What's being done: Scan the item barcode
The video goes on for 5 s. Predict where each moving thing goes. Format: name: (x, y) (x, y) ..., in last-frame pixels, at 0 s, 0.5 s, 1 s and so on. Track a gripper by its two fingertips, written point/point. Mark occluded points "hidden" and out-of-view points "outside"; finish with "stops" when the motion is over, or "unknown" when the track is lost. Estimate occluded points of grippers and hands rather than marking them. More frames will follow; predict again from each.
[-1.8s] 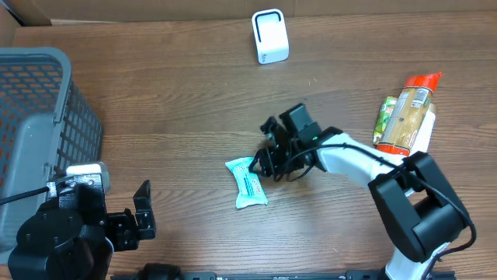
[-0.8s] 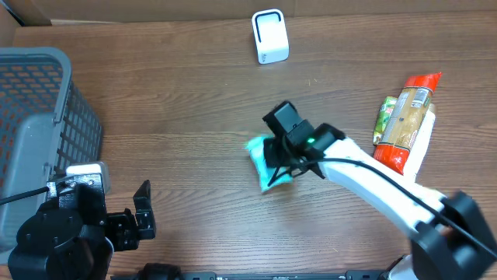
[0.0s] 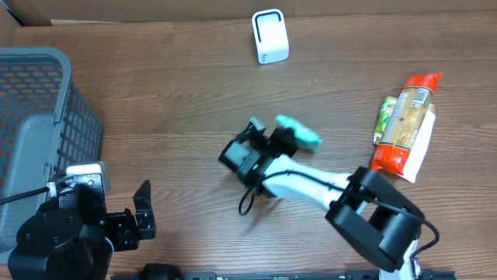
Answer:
teal snack packet: (299, 132) (288, 146) (283, 157) (280, 164) (280, 164) (282, 164) (285, 164) (287, 164) (289, 164) (285, 161) (280, 157)
right gripper: (286, 131)/(294, 135) (277, 147)/(284, 150) (269, 155)/(278, 154) (264, 160)/(274, 156) (263, 162)/(273, 156) (264, 161)/(272, 154) (268, 163)/(275, 154) (272, 159)/(279, 152) (286, 159)/(292, 152) (289, 168)/(296, 159) (284, 167)/(291, 158)

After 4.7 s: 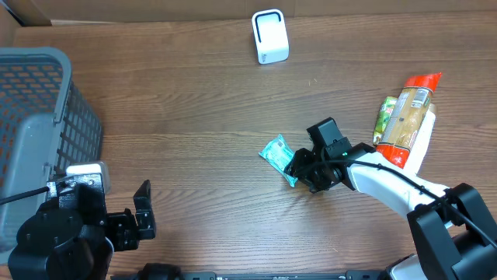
teal snack packet: (283, 159) (277, 155) (272, 150) (279, 142) (293, 133) (300, 133) (303, 138) (304, 142) (306, 148) stops
right gripper: (286, 172)/(294, 162) (283, 164)/(289, 156) (281, 156)/(284, 151) (289, 145)/(292, 142) (304, 135)/(306, 132) (311, 134)/(313, 131) (314, 138)/(315, 136) (314, 141)/(316, 139) (316, 147)/(318, 145) (318, 149)/(320, 146) (320, 145)/(322, 143)

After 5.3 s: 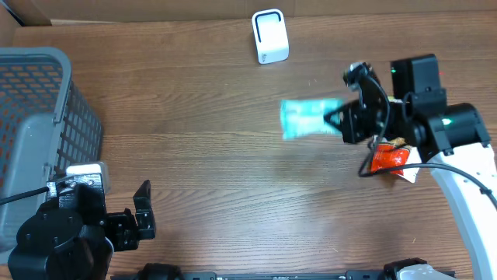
teal snack packet: (312, 118) (286, 37) (303, 29) (284, 23) (276, 22) (276, 16) (335, 58) (359, 101) (355, 112) (353, 116) (353, 116)
right gripper: (324, 119)/(325, 116) (285, 37)/(290, 37) (304, 29)/(308, 29) (288, 20)/(292, 20) (278, 20)/(282, 20) (275, 16)/(280, 15) (344, 67)/(346, 62) (351, 104)/(356, 98) (356, 108)/(360, 96) (376, 149)/(374, 119) (391, 176)/(385, 135)

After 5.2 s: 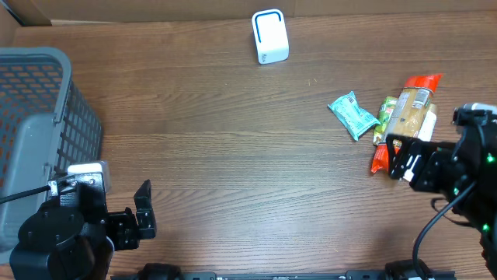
left gripper: (51, 182)/(148, 180) (51, 182)/(148, 180) (51, 182)/(148, 180) (51, 181)/(148, 180) (51, 179)/(148, 177) (51, 177)/(148, 174) (71, 166)/(157, 164) (119, 145)/(177, 145) (136, 158)/(188, 161) stops
right gripper: (392, 176)/(388, 135) (384, 161)/(394, 125) (368, 150)/(417, 144) (360, 159)/(405, 154) stops

